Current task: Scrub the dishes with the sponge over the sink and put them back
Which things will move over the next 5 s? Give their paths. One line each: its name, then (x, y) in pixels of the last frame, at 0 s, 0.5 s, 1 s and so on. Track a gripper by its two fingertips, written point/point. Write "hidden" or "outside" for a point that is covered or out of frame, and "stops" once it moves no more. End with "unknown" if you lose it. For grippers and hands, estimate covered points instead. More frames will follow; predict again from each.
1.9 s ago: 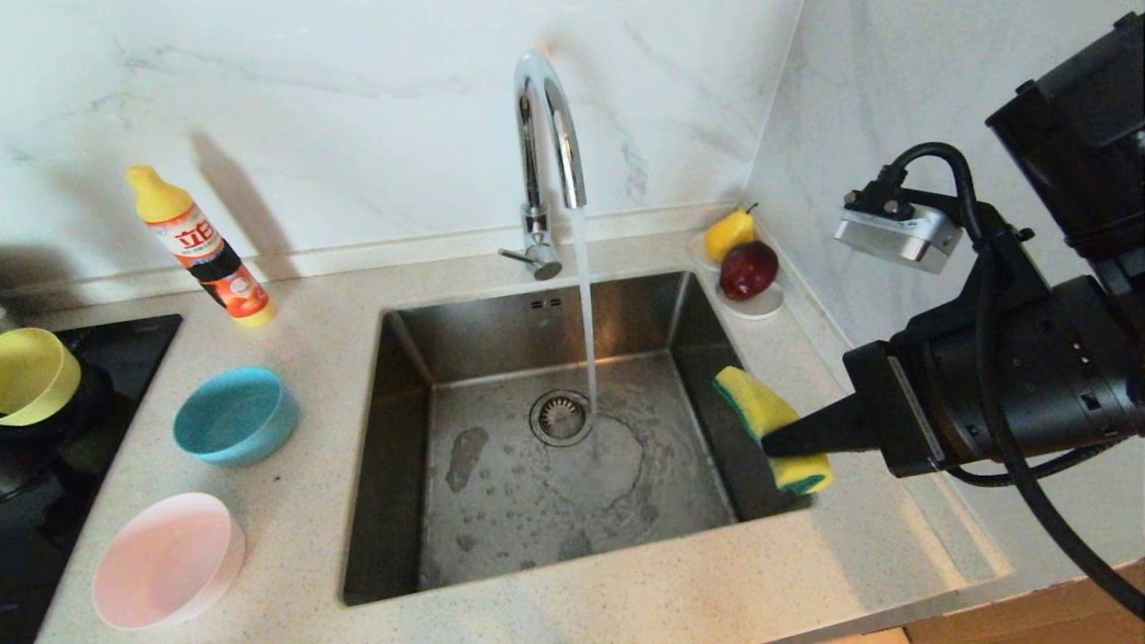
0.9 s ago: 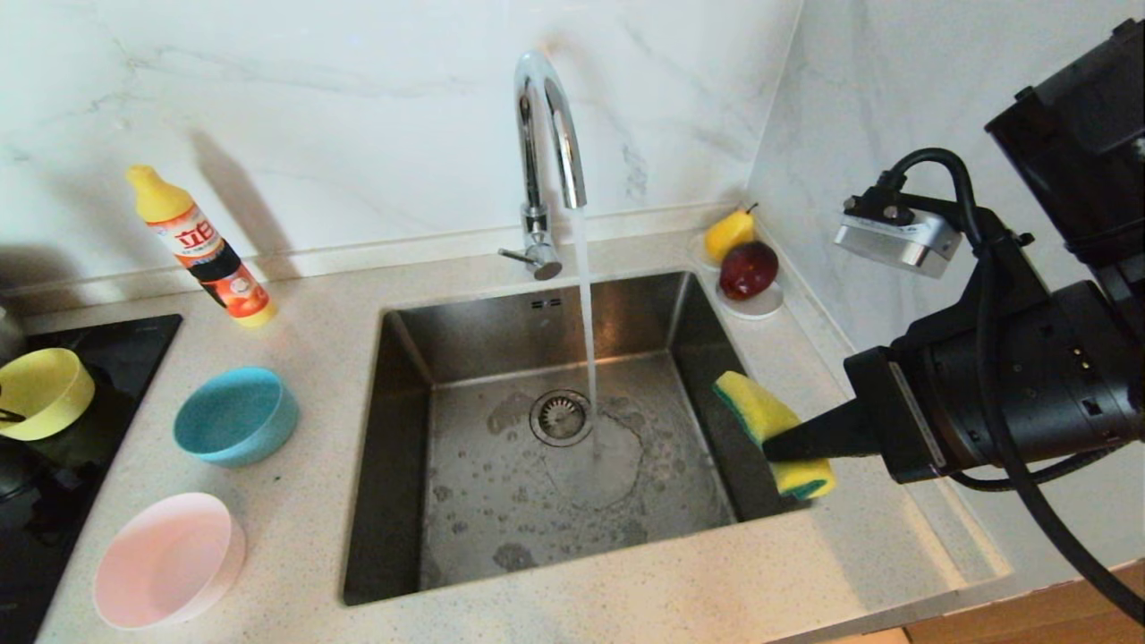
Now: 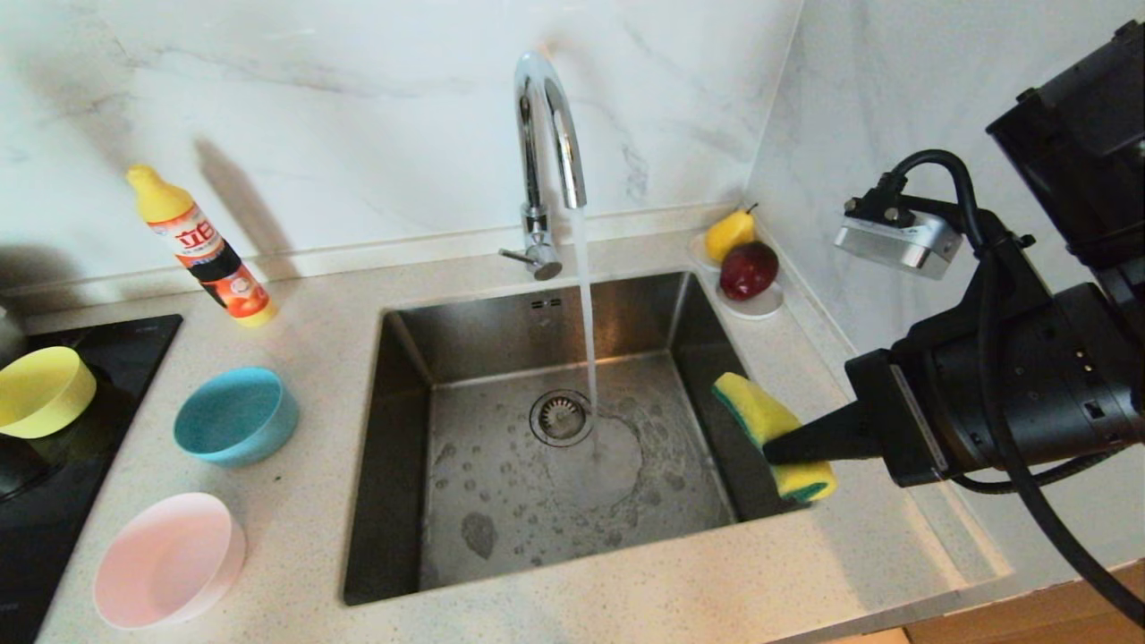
pink bowl: (170, 560) (170, 560) (170, 560) (170, 560) (170, 560) (170, 560) (170, 560) (170, 560) (170, 560) (175, 550) (181, 537)
robot's left gripper: outside outside (24, 509)/(25, 509) (42, 558)/(74, 550) (40, 580)/(112, 559) (67, 558)/(156, 525) (77, 550)/(173, 514) (94, 555)/(192, 521) (93, 560)/(193, 526) (90, 561)/(191, 528) (113, 555)/(172, 536)

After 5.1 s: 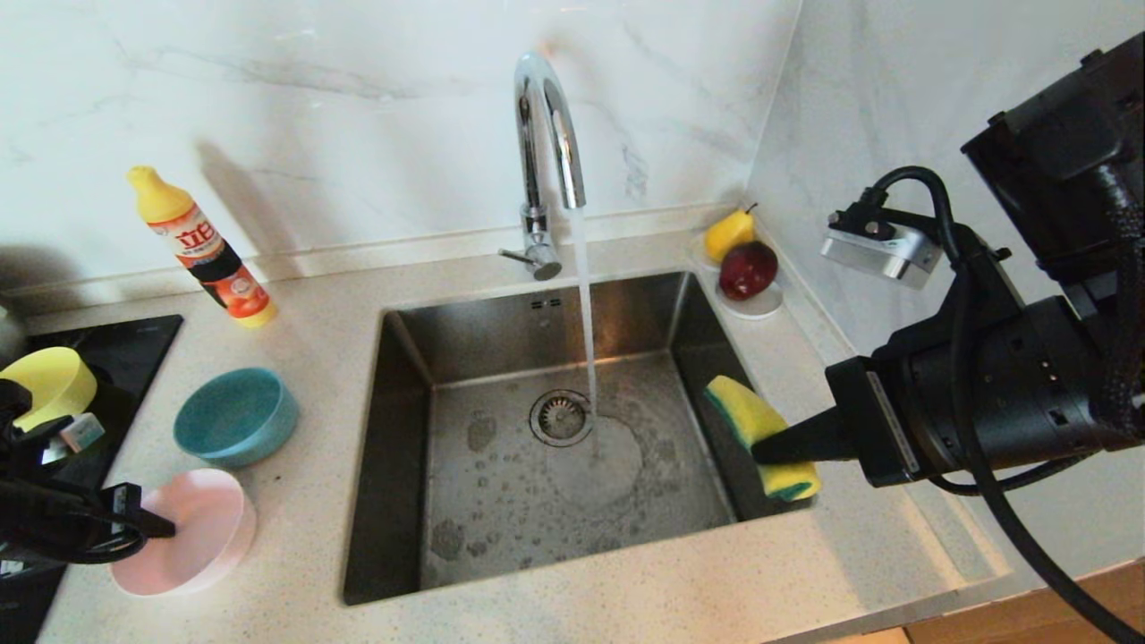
pink bowl: (183, 533) (154, 531) (125, 528) (115, 458) (133, 382) (310, 340) (429, 362) (530, 380) (553, 383) (562, 383) (572, 383)
blue bowl: (236, 417) (244, 404) (251, 392) stops
robot's left gripper: (118, 550)/(165, 535) (132, 533)/(133, 532) (86, 541)/(87, 540) (50, 509)/(51, 509) (105, 394)/(106, 393) (283, 357)/(284, 356) (431, 384)/(432, 383) (488, 399)/(490, 398) (516, 395)/(517, 394) (535, 394)/(536, 393) (535, 399)/(536, 398)

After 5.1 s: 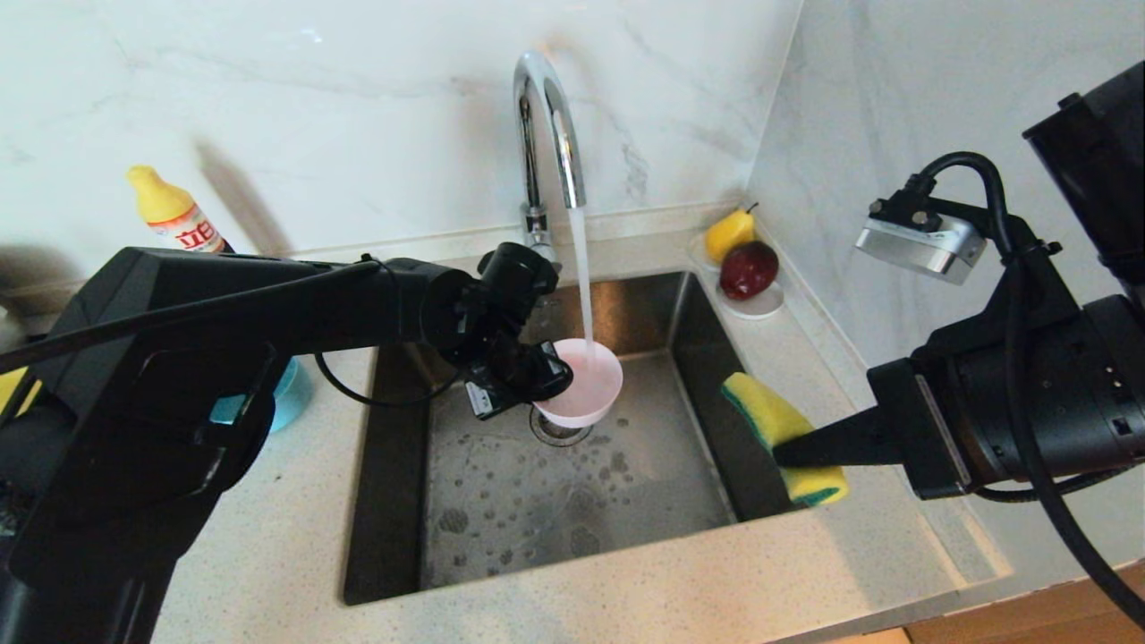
pink bowl: (574, 383) (565, 376) (520, 330) (468, 246) (422, 135) (369, 71) (374, 117) (413, 257) (469, 390) (543, 396) (572, 399)
yellow and green sponge: (784, 440) (785, 443) (785, 450) (783, 456) (779, 457) (777, 458) (778, 455) (774, 462) (745, 485) (679, 512) (640, 503)
robot's left gripper: (535, 399)/(536, 398) (529, 401)/(530, 401) (465, 339)/(467, 339) (417, 254)/(418, 254) (364, 135)/(365, 135) (317, 67)/(318, 67) (300, 66)/(302, 65) (368, 273)/(369, 273) (420, 367)/(422, 367) (490, 361)/(491, 362) (522, 365)/(524, 366)
robot's right gripper: (771, 471)/(773, 471) (772, 473)/(773, 473) (770, 481)/(772, 481) (771, 486)/(773, 486) (766, 489)/(768, 489) (764, 487)/(766, 487) (763, 489)/(765, 488) (764, 487)/(765, 487) (737, 543)/(739, 542) (664, 569)/(666, 567) (615, 569)/(617, 567)

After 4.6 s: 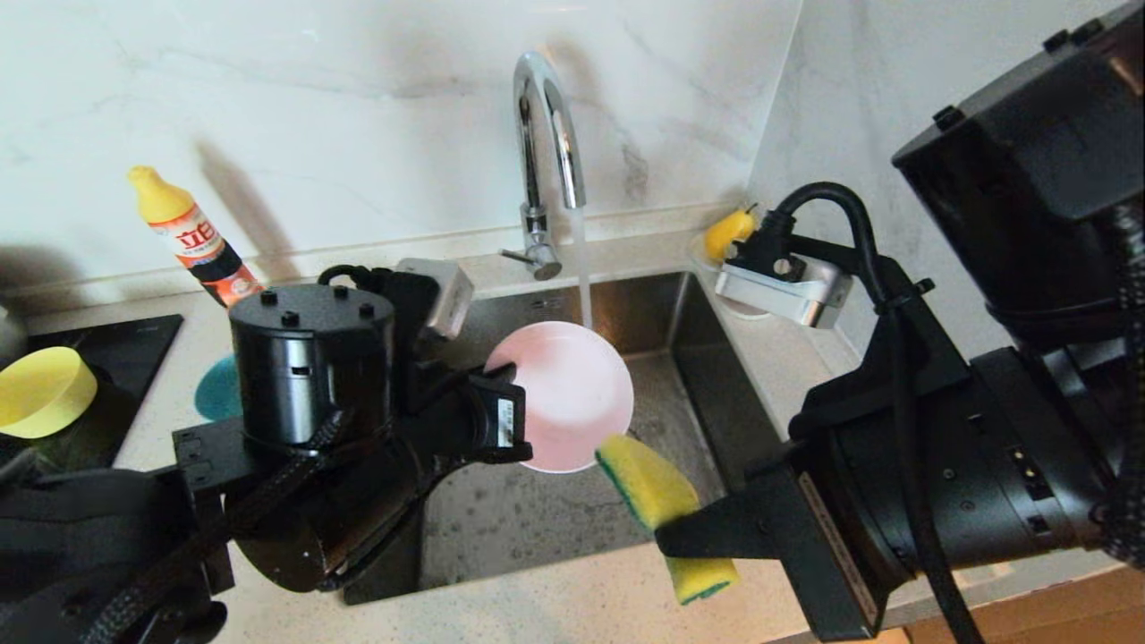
pink bowl: (558, 397) (576, 400) (581, 407) (581, 415) (580, 426) (577, 419) stops
yellow and green sponge: (666, 517) (633, 500) (609, 461) (607, 412) (608, 393) (617, 416) (607, 458) (575, 483) (578, 488) (616, 422) (612, 386)
robot's left gripper: (503, 368)/(504, 369) (525, 365)/(526, 365) (525, 377)/(526, 377) (525, 386)/(527, 386) (524, 400)/(526, 400) (523, 386)/(525, 387) stops
robot's right gripper: (651, 564)/(653, 563) (609, 563)/(612, 562) (594, 496)/(596, 495) (585, 443)/(587, 443) (589, 405)/(591, 405) (615, 449)/(617, 449) (595, 492)/(597, 492) (546, 524)/(549, 524) (556, 528)/(558, 528) (613, 451)/(615, 451) (596, 396)/(598, 396)

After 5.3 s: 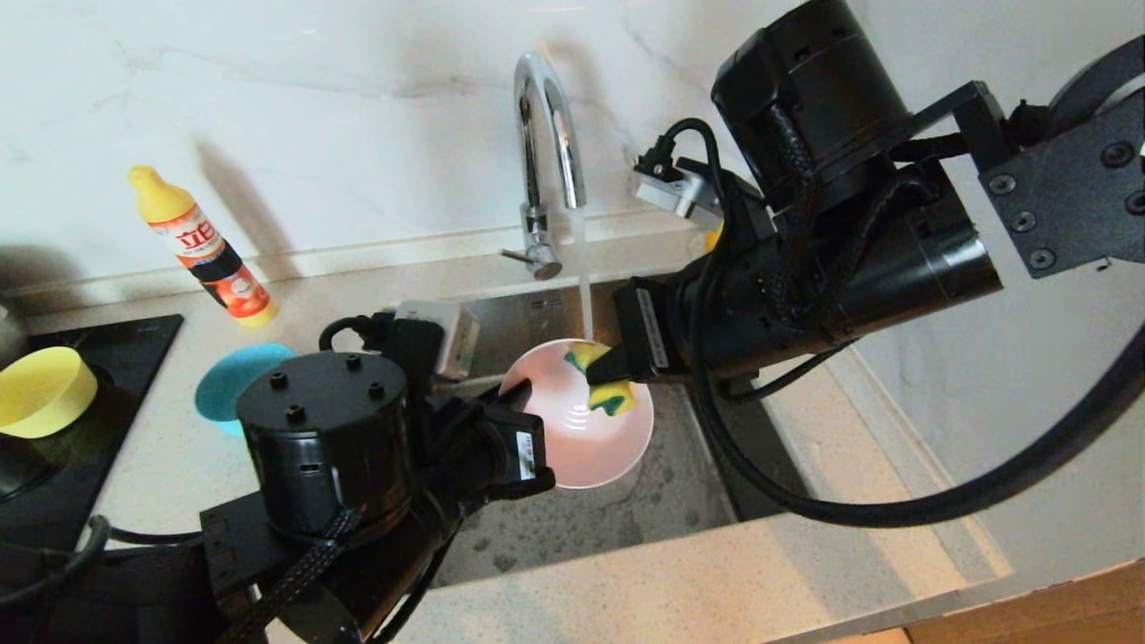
pink bowl: (576, 413) (572, 415) (571, 411) (568, 406) (564, 402) (559, 397) (550, 393) (523, 419) (526, 424) (555, 402) (578, 383)
yellow and green sponge: (601, 377) (618, 389) (621, 419) (608, 450) (580, 478) (564, 496) (615, 434) (680, 387) (710, 405) (719, 426) (728, 444)
robot's left gripper: (519, 386)/(520, 386) (517, 387)/(519, 387) (515, 383)/(517, 384) (512, 378)/(513, 378) (505, 372)/(506, 372) (505, 370)/(506, 370) (500, 368)/(501, 369) (467, 396)/(469, 396) (474, 422)/(476, 422) (511, 413)/(512, 413) (537, 395)/(538, 394)
robot's right gripper: (578, 393)/(580, 393) (589, 410)/(591, 410) (632, 436)/(634, 436) (592, 492)/(594, 491) (562, 537)/(565, 536) (532, 538)/(535, 537) (603, 456)/(605, 456) (672, 406)/(674, 406) (696, 425)/(698, 425) (706, 460)/(707, 459) (713, 478)/(715, 477)

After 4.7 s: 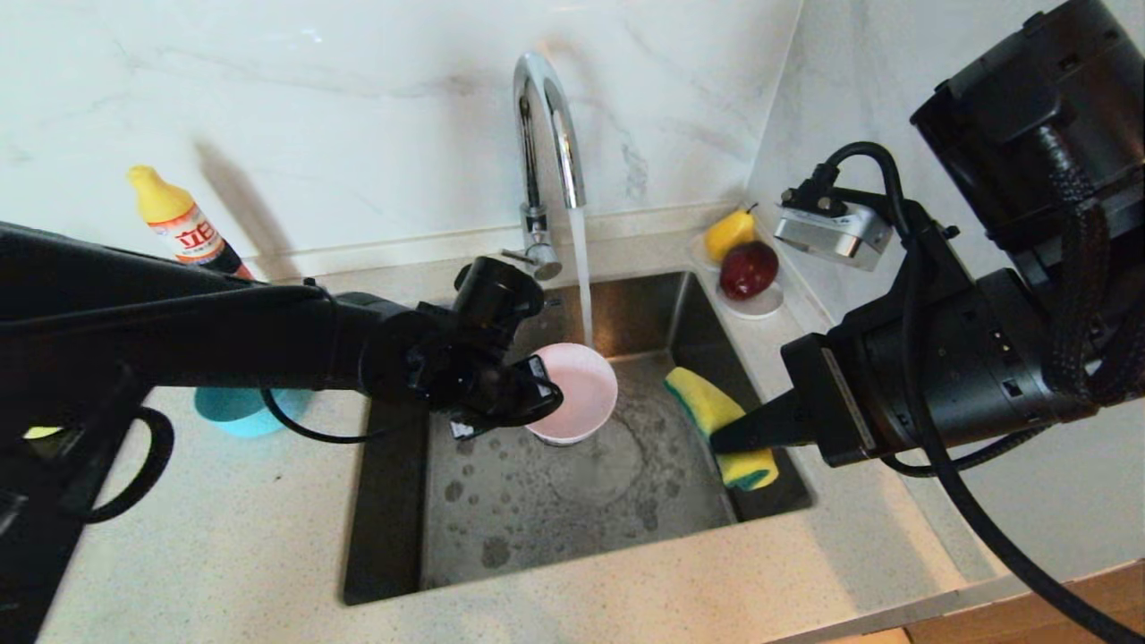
pink bowl: (565, 394) (584, 378) (586, 385) (582, 390) (572, 386) (537, 362) (485, 277) (432, 192) (393, 164) (374, 221) (360, 263)
yellow and green sponge: (721, 429) (731, 451) (735, 454) (735, 455) (733, 457) stops
robot's left gripper: (522, 408)/(523, 407) (542, 393)/(543, 393) (545, 400)/(546, 400) (540, 406)/(541, 405) (537, 405)/(538, 404) (483, 383)/(484, 383) (414, 322)/(416, 322) (365, 183)/(367, 183) (326, 119)/(328, 119) (337, 174)/(339, 174) (272, 278)/(273, 278)
robot's right gripper: (706, 461)/(708, 461) (717, 483)/(719, 482) (719, 486)/(721, 485) (720, 486)/(721, 485) (719, 488)/(721, 488) (715, 486)/(717, 486) (714, 488)/(716, 487) (708, 492)/(710, 492) (705, 497)/(707, 497) (709, 496)/(711, 495) (717, 492)/(719, 492)

